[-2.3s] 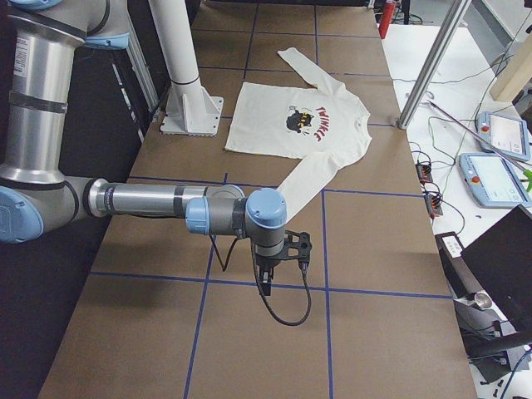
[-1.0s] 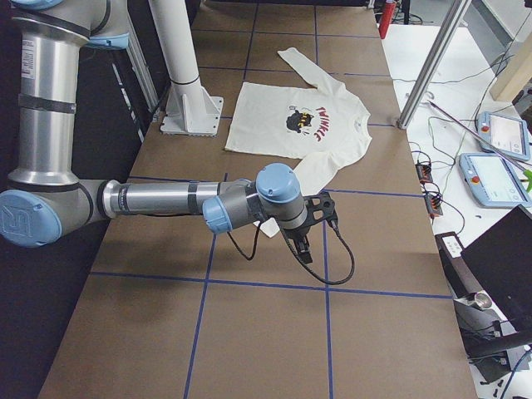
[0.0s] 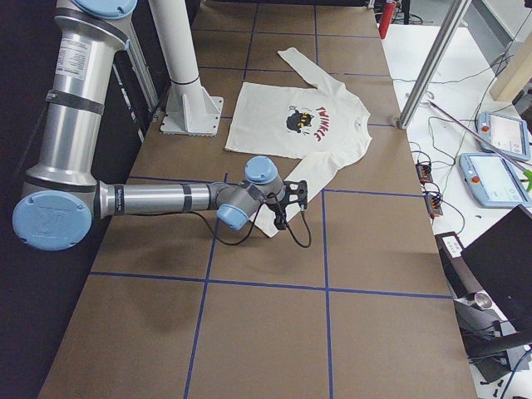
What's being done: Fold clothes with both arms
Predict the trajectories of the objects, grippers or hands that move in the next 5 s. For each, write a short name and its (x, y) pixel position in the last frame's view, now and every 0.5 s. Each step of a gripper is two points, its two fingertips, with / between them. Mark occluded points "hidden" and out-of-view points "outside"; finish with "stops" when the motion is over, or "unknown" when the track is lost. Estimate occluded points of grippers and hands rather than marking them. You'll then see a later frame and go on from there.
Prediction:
robot's right gripper: (287, 204)/(286, 226) (273, 217)/(272, 231) (272, 223)/(271, 235) (271, 227)/(270, 239) (271, 228)/(270, 240) (272, 231)/(272, 234) (274, 223)/(274, 223) (294, 180)/(294, 180) (329, 126)/(329, 126) (355, 93)/(355, 93) (348, 75)/(348, 75)

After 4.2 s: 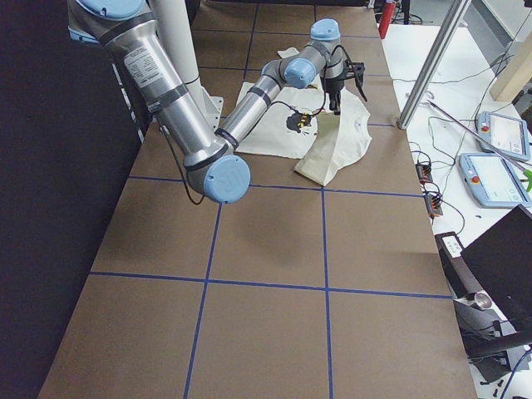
robot's left gripper: outside/(310, 0) outside/(310, 0) outside/(310, 0) outside/(309, 1) outside/(309, 1) outside outside outside/(320, 3) (315, 14)/(305, 20) (299, 35)/(289, 42) (288, 45)/(277, 51)
robot's right gripper: (342, 110)/(342, 110) (357, 80)/(357, 81) (338, 76)/(338, 76) (333, 70)/(333, 70) (335, 69)/(335, 69) (341, 61)/(341, 69) (354, 61)/(355, 74) (353, 105)/(360, 121) (329, 141)/(337, 160) (317, 149)/(324, 168) (313, 150)/(320, 170)

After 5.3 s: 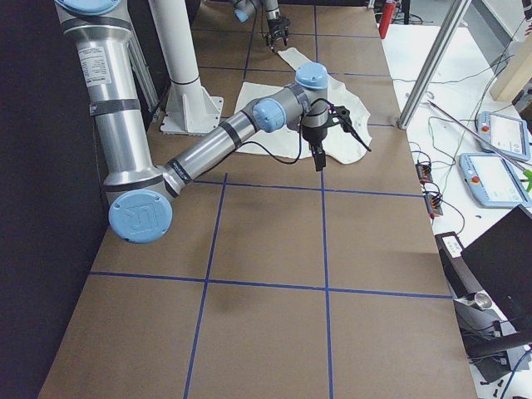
robot's left gripper: (286, 47)/(275, 53) (286, 49)/(276, 55) (284, 52)/(279, 54) (284, 52)/(283, 52) (309, 44)/(308, 44) (340, 39)/(340, 39) (351, 58)/(351, 58) (334, 95)/(334, 95) (327, 114)/(327, 114) (321, 118)/(318, 124) (351, 80)/(343, 89)
robot's right gripper: (312, 150)/(319, 170) (312, 150)/(319, 170) (312, 150)/(319, 170) (312, 150)/(319, 170) (312, 152)/(318, 172) (312, 153)/(318, 173) (313, 154)/(319, 174) (314, 154)/(319, 174) (315, 153)/(320, 173) (317, 151)/(322, 170) (324, 129)/(331, 147)

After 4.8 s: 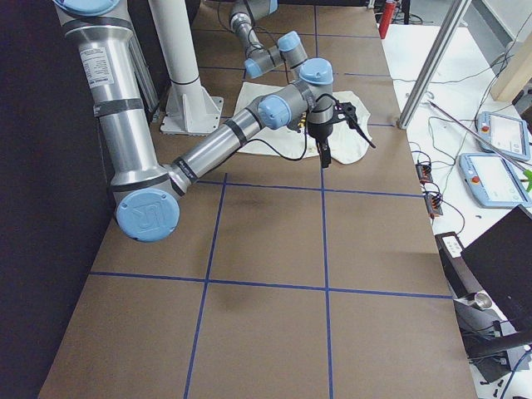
robot's left gripper: (337, 99)/(331, 108) (363, 54)/(354, 64) (368, 29)/(357, 40) (364, 24)/(352, 34) (360, 23)/(348, 33) (358, 24)/(347, 34) (358, 24)/(347, 34) (358, 24)/(346, 34) (357, 24)/(346, 34) (357, 26)/(345, 36) (356, 28)/(344, 38)
robot's right gripper: (323, 139)/(329, 158) (323, 122)/(330, 139) (319, 124)/(326, 137) (305, 134)/(313, 143) (308, 140)/(315, 146) (309, 137)/(315, 142) (308, 138)/(314, 143) (310, 141)/(314, 143) (316, 143)/(316, 143) (317, 150)/(317, 150) (319, 151)/(320, 153)

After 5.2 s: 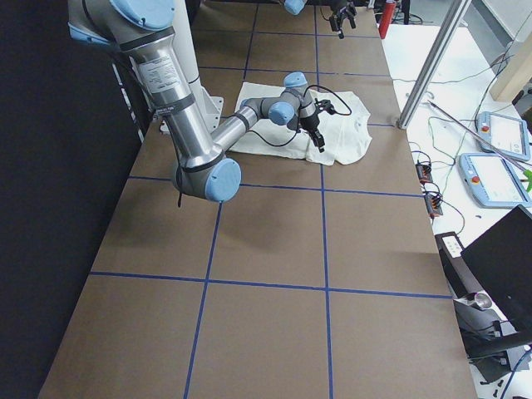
robot's left gripper: (354, 30)/(342, 40) (328, 51)/(321, 59) (294, 63)/(288, 70) (272, 70)/(268, 78) (253, 78)/(251, 84) (248, 81)/(247, 85) stops
robot's right gripper: (317, 145)/(322, 151) (304, 115)/(305, 131) (268, 111)/(262, 128) (251, 115)/(243, 132) stops

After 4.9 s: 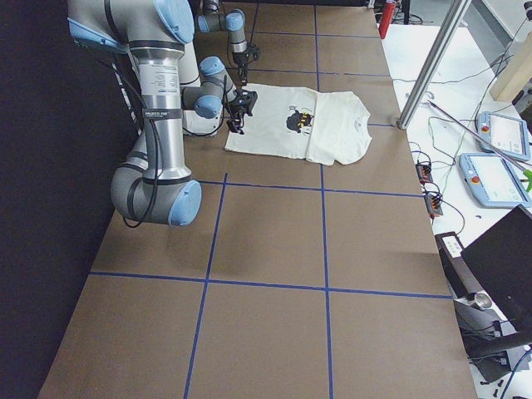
cream long-sleeve printed shirt: (299, 124) (299, 124) (299, 124) (299, 124) (299, 124) (299, 124) (299, 124) (299, 124) (299, 124) (295, 119) (288, 111)
robot's left gripper: (247, 84)/(246, 86) (246, 86)/(246, 86) (246, 86)/(246, 86) (246, 85)/(246, 85) (246, 85)/(246, 85) (246, 85)/(246, 85) (246, 85)/(246, 85) (246, 85)/(246, 85) (246, 85)/(246, 85) (243, 75)/(243, 76) (236, 47)/(236, 47)
robot's right gripper: (251, 117)/(243, 134) (250, 120)/(242, 136) (245, 126)/(237, 138) (237, 133)/(229, 144) (233, 142)/(226, 152) (230, 145)/(224, 153) (229, 145)/(225, 152) (228, 147)/(226, 150) (229, 145)/(229, 145) (235, 130)/(235, 130) (228, 106)/(228, 106)

